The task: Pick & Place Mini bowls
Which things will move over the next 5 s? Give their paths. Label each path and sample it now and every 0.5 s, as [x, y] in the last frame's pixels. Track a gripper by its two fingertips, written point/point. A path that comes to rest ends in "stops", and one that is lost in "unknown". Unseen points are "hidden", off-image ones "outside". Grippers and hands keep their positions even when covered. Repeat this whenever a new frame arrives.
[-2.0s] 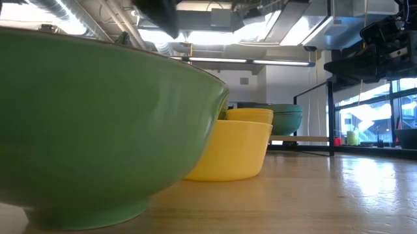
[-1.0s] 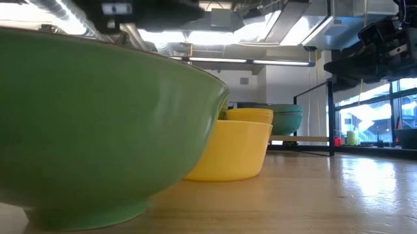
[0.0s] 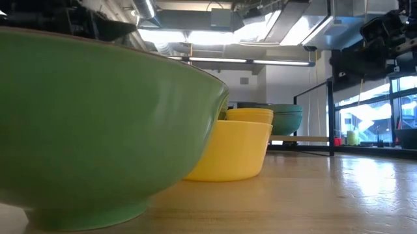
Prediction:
yellow bowl: [222, 150] [222, 150] [222, 150] [222, 150] [223, 150] [236, 150] [245, 88] [282, 45] [315, 44] [306, 38] [260, 66]
robot's left gripper: [134, 32]/[134, 32] [125, 35]/[125, 35] [108, 10]/[108, 10] [110, 21]/[110, 21] [111, 23]/[111, 23] [111, 23]/[111, 23] [111, 23]/[111, 23] stops
robot's right gripper: [332, 62]/[331, 62] [342, 35]/[340, 36] [279, 61]/[277, 62] [227, 115]/[220, 116] [215, 134]/[205, 134] [212, 150]/[208, 149] [218, 99]/[218, 99] [267, 51]/[267, 52] [309, 40]/[309, 40] [299, 46]/[299, 47] [258, 66]/[258, 66]

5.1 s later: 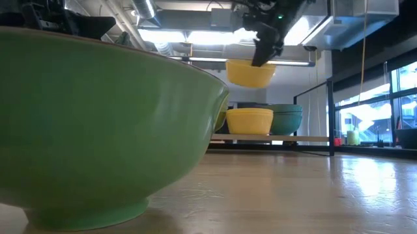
yellow bowl: [250, 73] [251, 102] [254, 109] [256, 115] stops
robot's left gripper: [112, 27]/[112, 27] [112, 27]/[112, 27] [112, 27]/[112, 27] [112, 27]/[112, 27] [112, 28]/[112, 28] [113, 29]/[113, 29] [119, 35]/[119, 35] [122, 27]/[122, 27] [164, 38]/[164, 38] [174, 24]/[151, 9] [173, 107]/[130, 94]
robot's right gripper: [250, 69]/[250, 69] [249, 97]/[249, 97] [250, 102]/[251, 102] [249, 103]/[250, 103] [234, 34]/[234, 36] outside outside [344, 7]/[342, 7] [345, 13]/[343, 14] stops

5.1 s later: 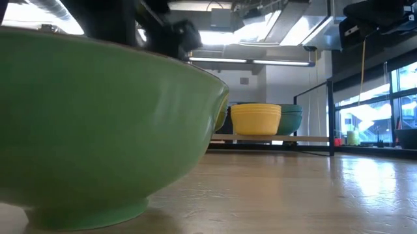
green bowl: [94, 125] [94, 125] [94, 125] [90, 113] [93, 99] [126, 71] [159, 44] [189, 29] [204, 65] [209, 86] [208, 94]
robot's left gripper: [178, 117]/[142, 108] [174, 152]/[142, 153] [173, 156]/[137, 162] [166, 158]/[155, 159] [166, 74]/[165, 74] [134, 54]/[134, 54] [126, 85]/[125, 85] [184, 30]/[184, 30] [202, 62]/[202, 62] [200, 89]/[200, 88] [198, 89]/[198, 89]

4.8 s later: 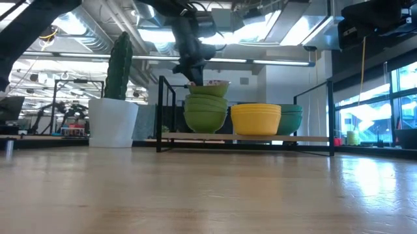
green bowl: [208, 92] [208, 95] [208, 98] [208, 102] stops
robot's left gripper: [199, 89]/[199, 89] [198, 92]/[199, 92] [199, 96]/[199, 96] [199, 99]/[201, 99] [200, 90]/[204, 90] [208, 61]/[210, 60] [216, 73]/[216, 73] [200, 99]/[200, 99] [219, 89]/[219, 89] [214, 94]/[214, 94] [218, 93]/[218, 93]

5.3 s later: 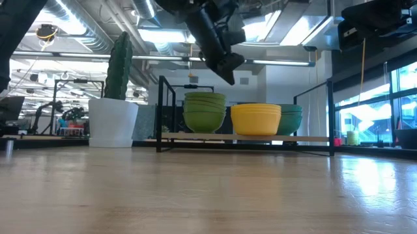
robot's left gripper: [231, 83]/[231, 83] [227, 88]/[227, 88] [224, 91]/[224, 91] [226, 101]/[226, 101] [210, 78]/[210, 78] [158, 19]/[158, 19] [104, 6]/[104, 6] [101, 35]/[101, 35] [92, 45]/[92, 45] [100, 56]/[100, 56] [100, 57]/[100, 57]
robot's right gripper: [343, 13]/[341, 14] [343, 13]/[341, 14] [343, 13]/[341, 14] [343, 13]/[341, 14] [343, 14]/[341, 15] [340, 6]/[340, 6] [344, 10]/[344, 10] [338, 22]/[338, 22] [332, 38]/[332, 38] [332, 44]/[332, 44] [332, 44]/[331, 45]

